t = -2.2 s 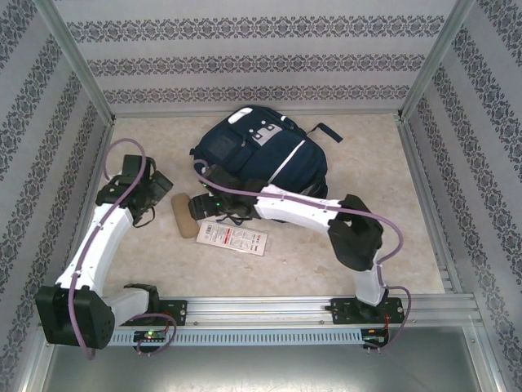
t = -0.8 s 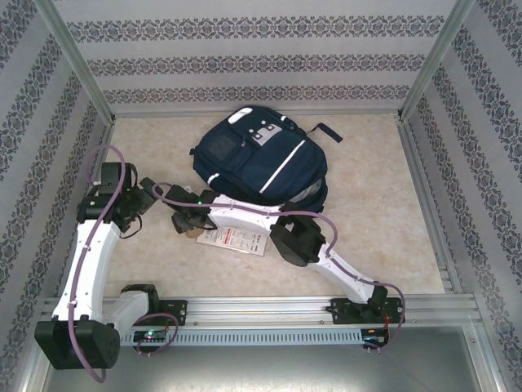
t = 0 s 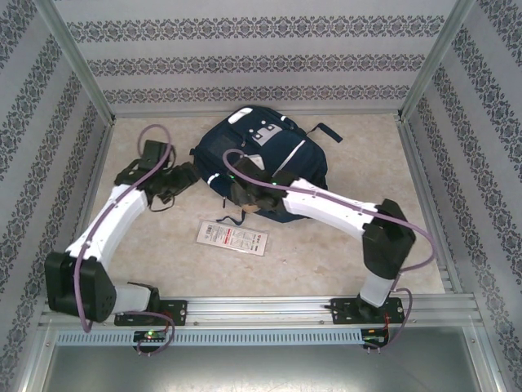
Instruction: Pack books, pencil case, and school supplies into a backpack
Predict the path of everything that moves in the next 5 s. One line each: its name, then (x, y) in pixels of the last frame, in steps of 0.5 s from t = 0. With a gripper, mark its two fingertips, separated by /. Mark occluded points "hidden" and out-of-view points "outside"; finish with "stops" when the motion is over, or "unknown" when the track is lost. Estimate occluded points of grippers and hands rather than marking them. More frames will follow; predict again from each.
navy backpack: (261, 163) (261, 163) (261, 163) (261, 163) (260, 163) (261, 164) (259, 165) (253, 167) stops
tan oblong case: (246, 190) (316, 194) (331, 196) (330, 197) (320, 193) (288, 185) (270, 189) (254, 194) (247, 199) (244, 200) (242, 202)
left gripper: (199, 177)/(191, 163) (263, 180)/(263, 163) (294, 192)/(302, 180) (294, 189)/(298, 184) (275, 161)/(279, 158) (268, 152)/(271, 149) (257, 151)/(261, 148) (249, 149)/(253, 146) (251, 148)/(254, 144) (251, 147)/(254, 144) (252, 155)/(254, 149)
right gripper: (233, 190)/(241, 205) (303, 192)/(312, 207) (318, 198)/(327, 212) (316, 198)/(325, 212) (305, 194)/(313, 209) (276, 182)/(280, 200) (258, 191)/(266, 205) (245, 198)/(256, 210) (239, 205)/(250, 217) (236, 208)/(248, 222) (243, 203)/(253, 217)

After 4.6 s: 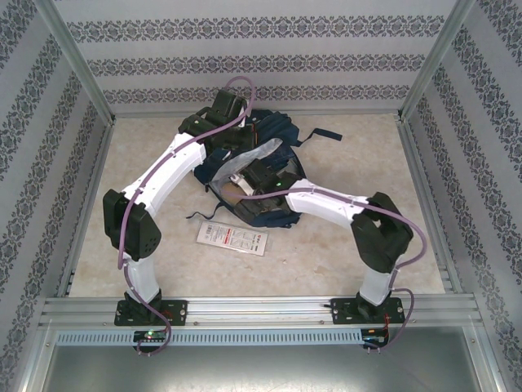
flat white stationery packet: (232, 238) (232, 238) (231, 238) (231, 238) (231, 238) (232, 238) (233, 232) (234, 227) (235, 221) (295, 207) (321, 208)
left gripper: (251, 147)/(254, 144) (250, 159)/(252, 150) (237, 184)/(238, 167) (209, 234)/(212, 226) (209, 247)/(213, 238) (210, 248)/(214, 240) (212, 242)/(215, 233) (213, 235)/(217, 226) (215, 229)/(219, 220) (244, 202)/(249, 191) (263, 194)/(271, 185)
right gripper: (235, 209)/(248, 223) (246, 208)/(255, 222) (257, 228)/(261, 241) (256, 226)/(260, 240) (258, 226)/(260, 238) (258, 225)/(260, 236) (255, 224)/(257, 233) (252, 223)/(254, 231) (249, 222)/(251, 228) (301, 219)/(302, 224) (323, 223)/(324, 229)

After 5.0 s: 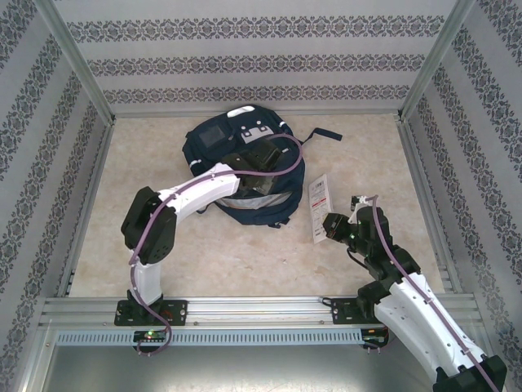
navy backpack: (248, 162) (250, 164) (252, 166) (253, 167) (253, 168) (253, 168) (253, 167) (253, 167) (255, 166) (260, 163) (264, 164)
tan oblong case: hidden hidden (247, 202) (249, 203) (249, 204) (249, 205) (250, 207) (251, 206) (254, 204) (265, 201) (291, 195)
flat white stationery packet: (321, 208) (307, 200) (293, 189) (274, 179) (267, 180) (268, 183) hidden hidden hidden hidden hidden
left gripper: (263, 194)/(271, 185) (263, 178)/(269, 172) (263, 164)/(267, 161) (261, 163)/(265, 160) (261, 165)/(266, 162) (260, 167)/(268, 164) (231, 177)/(237, 163) (204, 186)/(207, 175) (204, 189)/(208, 182) (210, 191)/(213, 185) (232, 203)/(234, 198)
right gripper: (323, 223)/(324, 229) (312, 211)/(313, 216) (300, 195)/(301, 201) (282, 176)/(284, 182) (281, 170)/(282, 179) (293, 168)/(289, 183) (287, 183)/(283, 197) (278, 187)/(276, 200) (290, 176)/(289, 186) (303, 163)/(300, 174) (299, 166)/(298, 179)

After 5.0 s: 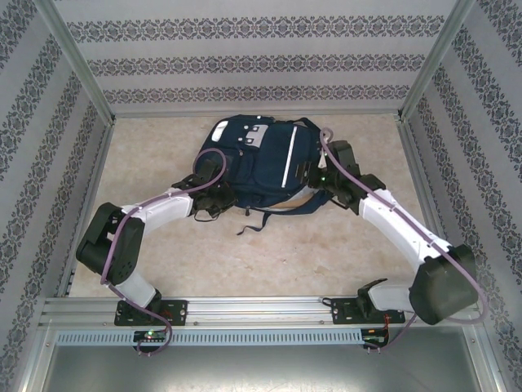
right gripper: (299, 166)/(298, 179) (259, 212)/(261, 227) (251, 210)/(253, 223) (243, 209)/(246, 218) (238, 209)/(241, 215) (244, 210)/(247, 217) (247, 211)/(250, 218) (249, 212)/(251, 219) (246, 212)/(248, 219) (243, 212)/(244, 219) (241, 212)/(242, 219)

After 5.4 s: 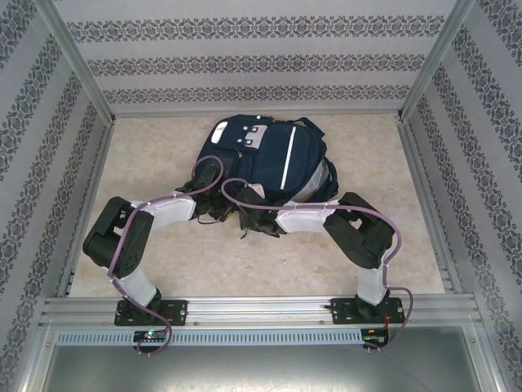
navy backpack: (264, 164) (264, 164) (258, 164) (252, 165) (248, 165) (247, 165) (246, 164) (241, 166) (236, 169) stops
left gripper: (231, 214)/(236, 205) (234, 212)/(237, 207) (222, 203)/(224, 198) (209, 195)/(212, 189) (208, 194)/(211, 188) (224, 206)/(228, 199) (240, 217)/(244, 209) (225, 215)/(231, 204) (201, 209)/(211, 196) (200, 212)/(213, 194) (223, 225)/(238, 201)
right gripper: (241, 212)/(242, 219) (245, 213)/(247, 219) (252, 216)/(254, 222) (259, 219)/(261, 225) (263, 221)/(264, 226) (261, 221)/(262, 227) (259, 221)/(261, 227) (258, 220)/(259, 226) stops

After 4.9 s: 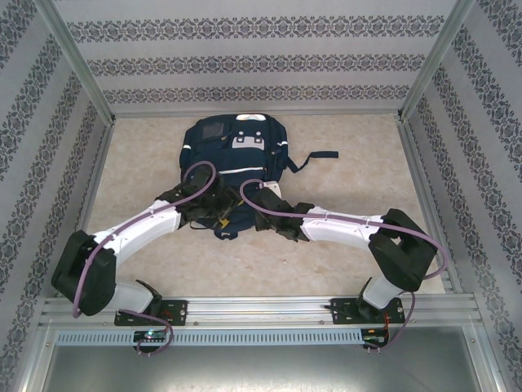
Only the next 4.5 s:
left gripper: (224, 225)/(240, 201) (218, 221)/(230, 203) (211, 217)/(220, 205) (200, 214)/(208, 203) (195, 212)/(204, 201) (210, 218)/(218, 207) (220, 213)/(227, 201) (220, 198)/(225, 182) (210, 188)/(216, 171) (156, 197)/(180, 191)
right gripper: (256, 217)/(258, 224) (254, 216)/(256, 222) (255, 211)/(256, 218) (265, 193)/(266, 199) (271, 183)/(272, 189) (286, 172)/(285, 182) (299, 167)/(298, 180) (308, 169)/(305, 184) (315, 171)/(319, 186) (323, 174)/(358, 178)

